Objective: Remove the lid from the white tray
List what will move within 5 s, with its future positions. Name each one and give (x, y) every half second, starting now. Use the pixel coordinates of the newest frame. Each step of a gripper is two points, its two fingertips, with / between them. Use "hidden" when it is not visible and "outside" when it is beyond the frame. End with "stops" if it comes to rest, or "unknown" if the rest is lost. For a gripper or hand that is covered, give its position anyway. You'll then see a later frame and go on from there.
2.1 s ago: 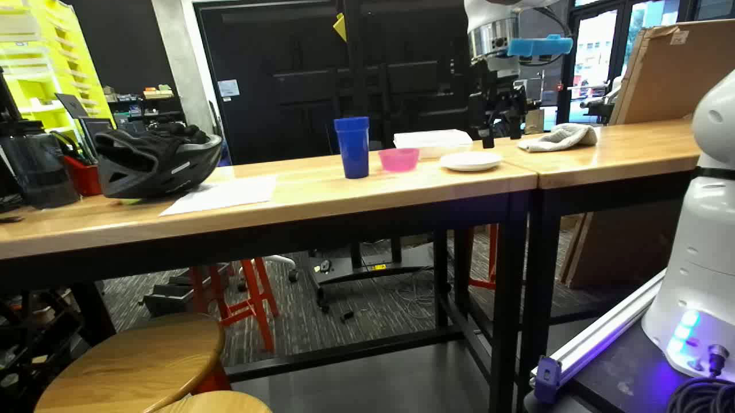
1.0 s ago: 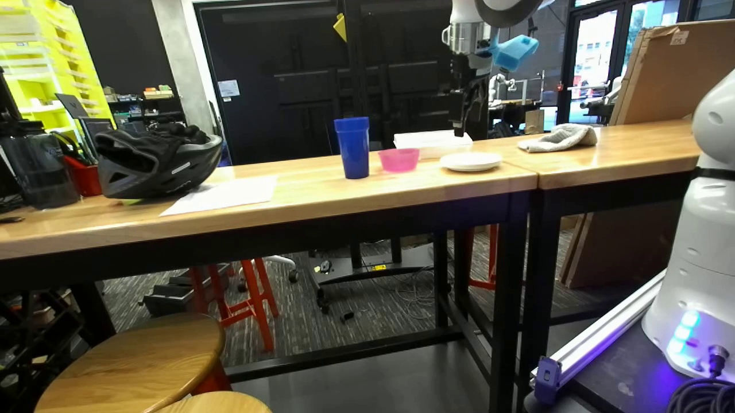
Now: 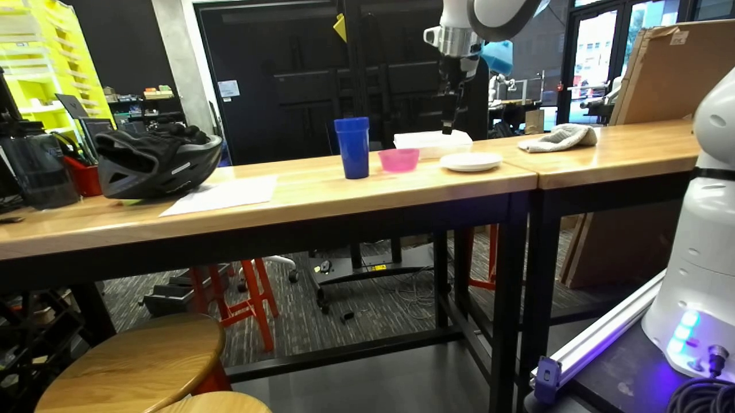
gripper: (451, 117)/(446, 134) (444, 121)/(444, 139) (439, 117)/(443, 133) (432, 121)/(437, 137) (432, 133)/(437, 148) (434, 134)/(439, 149) (439, 140)/(445, 155) (435, 137)/(441, 152) (430, 135)/(437, 150) stops

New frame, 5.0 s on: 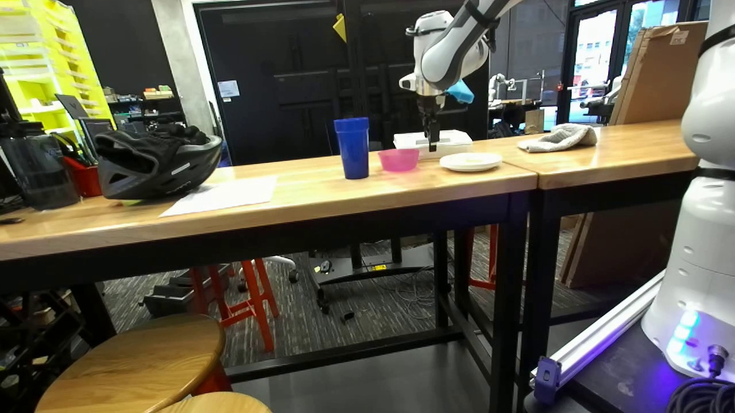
white rectangular lid: (433, 139) (433, 139) (433, 139) (433, 139) (434, 140) (436, 140) (436, 139) (436, 139) (437, 136) (439, 125) (442, 116)
gripper: (428, 137)/(433, 151) (427, 139)/(433, 153) (428, 142)/(434, 155) (432, 151)/(437, 162) (435, 157)/(436, 161) (435, 157)/(436, 160) (436, 146)/(439, 154) (437, 145)/(438, 148) (438, 143)/(439, 145) (439, 127)/(440, 130) (442, 120)/(444, 123)

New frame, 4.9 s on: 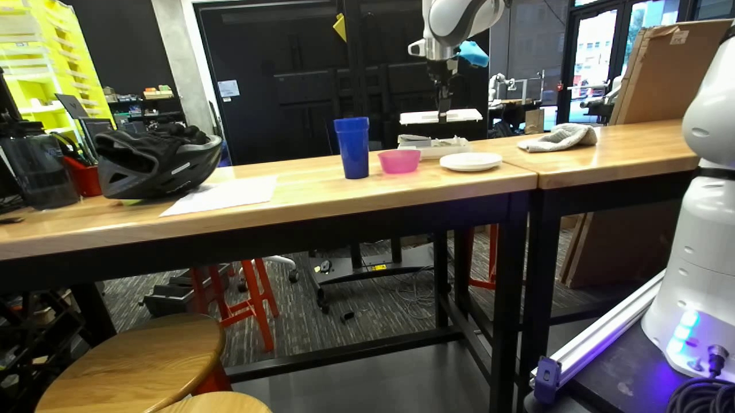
white rectangular lid: (441, 116) (451, 116) (459, 117) (465, 119) (471, 120) (450, 108) (437, 101) (442, 101) (467, 114) (493, 126) (513, 131)
gripper: (442, 121)/(443, 124) (451, 119)/(452, 122) (462, 122)/(462, 125) (473, 126)/(473, 129) (470, 124)/(470, 126) (448, 112)/(449, 115) (433, 102)/(434, 105) (437, 103)/(438, 106) (463, 115)/(464, 118) (492, 127)/(491, 129) (505, 132)/(502, 134)

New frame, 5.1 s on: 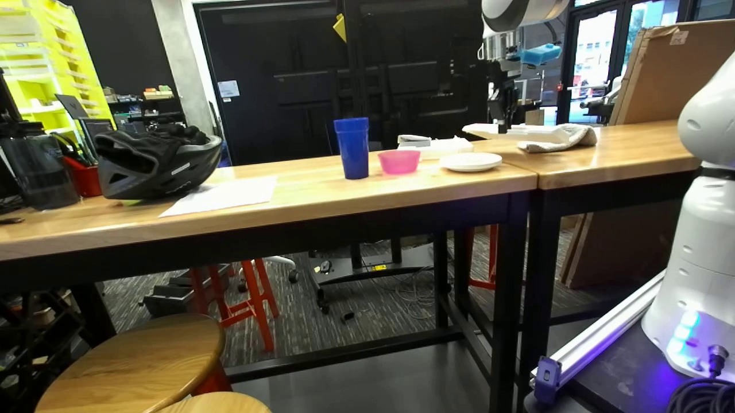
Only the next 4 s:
white rectangular lid: (516, 132) (530, 136) (540, 142) (544, 146) (544, 146) (547, 148) (552, 151) stops
gripper: (506, 132)/(503, 134) (511, 135)/(505, 137) (516, 144)/(509, 145) (517, 148)/(511, 149) (518, 148)/(512, 149) (520, 153)/(514, 154) (523, 157)/(517, 158) (523, 159)/(510, 160) (524, 151)/(502, 153)

